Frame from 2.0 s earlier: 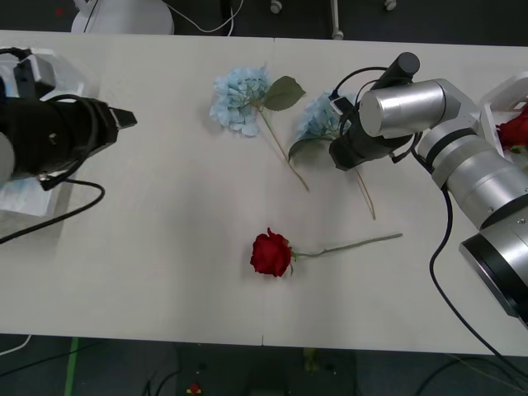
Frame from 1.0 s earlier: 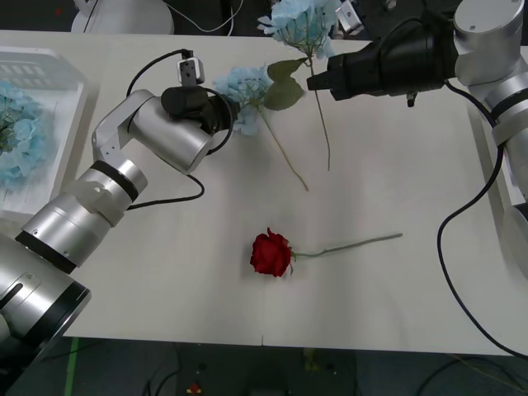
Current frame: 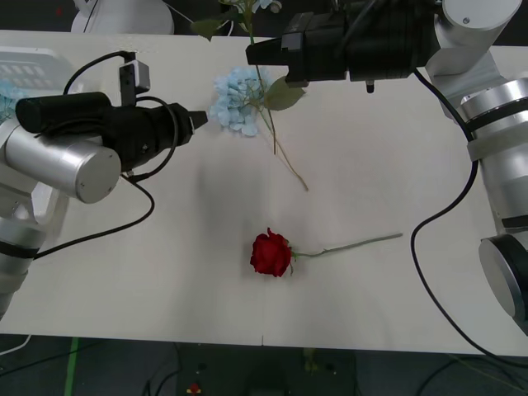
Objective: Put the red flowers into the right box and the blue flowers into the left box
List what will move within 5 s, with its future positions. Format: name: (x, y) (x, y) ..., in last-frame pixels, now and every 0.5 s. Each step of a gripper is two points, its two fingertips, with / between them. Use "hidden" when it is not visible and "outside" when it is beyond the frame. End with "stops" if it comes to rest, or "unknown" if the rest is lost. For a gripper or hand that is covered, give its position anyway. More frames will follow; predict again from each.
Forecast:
blue hydrangea flower: (246, 21) (219, 22) (212, 24) (211, 28) (211, 28) (206, 29) (117, 23) (5, 41) hidden (3, 132) (10, 122)
robot's left gripper: (203, 116)/(163, 125) (212, 150)/(174, 148) (238, 147)/(201, 136) (261, 126)/(225, 123) (252, 123)/(246, 123) (250, 122)/(249, 122) (162, 119)/(161, 119) (24, 135)/(24, 135) outside outside outside
robot's right gripper: (247, 52)/(247, 52) (218, 55)/(218, 55) (211, 55)/(211, 55) (210, 60)/(210, 59) (210, 60)/(211, 60) (208, 63)/(214, 57) (211, 73)/(228, 51) (299, 134)/(303, 94) (337, 187)/(329, 139) (349, 243)/(332, 198) (348, 259)/(328, 218)

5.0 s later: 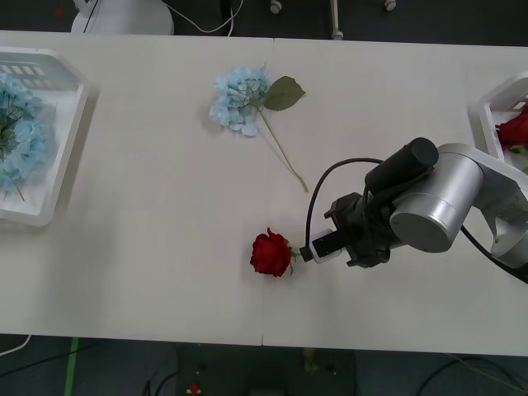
red rose: (300, 252) (300, 252) (300, 252) (300, 252) (301, 247) (345, 148) (472, 93) hidden hidden hidden hidden
robot's left gripper: outside (126, 116)/(92, 117) (217, 131)/(180, 125) (258, 129)/(222, 120) (242, 127)/(215, 119) (231, 126)/(217, 122) (226, 118)/(225, 118) (222, 129)/(222, 129) (206, 155)/(201, 153) (226, 141)/(190, 135) (238, 120)/(201, 111)
robot's right gripper: (348, 259)/(328, 218) (340, 267)/(320, 229) (332, 273)/(312, 236) (327, 265)/(316, 247) (320, 254)/(320, 253) (348, 171)/(348, 171) (478, 115)/(478, 114) outside outside outside (526, 111)/outside

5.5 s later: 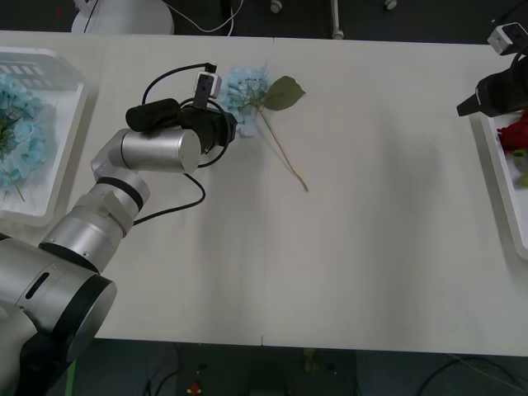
blue hydrangea flower: (257, 112) (251, 120) (244, 129) (242, 132) (242, 133) (242, 133) (242, 133) (222, 137) (197, 142) (179, 151) (168, 164)
robot's left gripper: (232, 118)/(215, 114) (226, 116)/(226, 116) (217, 133)/(217, 133) (186, 192)/(185, 192) (195, 189)/(173, 180) (216, 153)/(180, 145) (241, 145)/(207, 139) (227, 139)/(223, 139) (189, 145)/(189, 145) (128, 144)/(127, 144) (130, 174)/(114, 161)
robot's right gripper: (462, 109)/(500, 100) (423, 117)/(445, 90) (410, 138)/(418, 99) (382, 156)/(384, 115) (374, 156)/(375, 114) stops

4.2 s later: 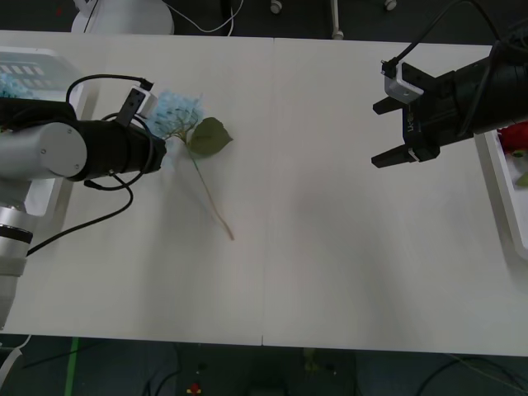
blue hydrangea flower: (186, 144) (175, 156) (163, 169) (153, 179) (152, 179) (151, 178) (149, 172) (147, 167) (61, 101) (2, 126) (4, 134)
robot's left gripper: (164, 143)/(163, 143) (122, 163)/(121, 162) (140, 181)/(114, 162) (131, 185)/(99, 177) (191, 190)/(148, 200) (176, 184)/(135, 195) (157, 191)/(143, 195) (147, 178)/(147, 178) (49, 105)/(48, 105) outside outside

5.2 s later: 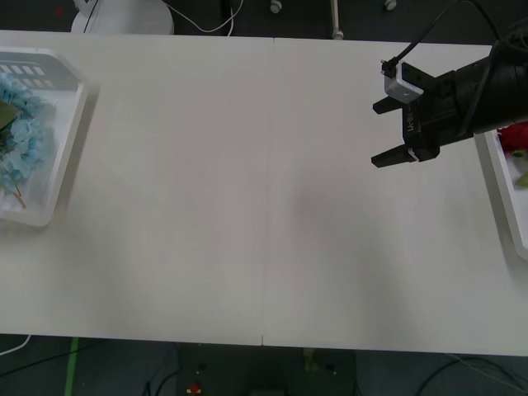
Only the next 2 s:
robot's left gripper: outside (39, 64)/(9, 88) (140, 111)/(122, 107) (238, 167)/(219, 140) (254, 166)/(234, 134)

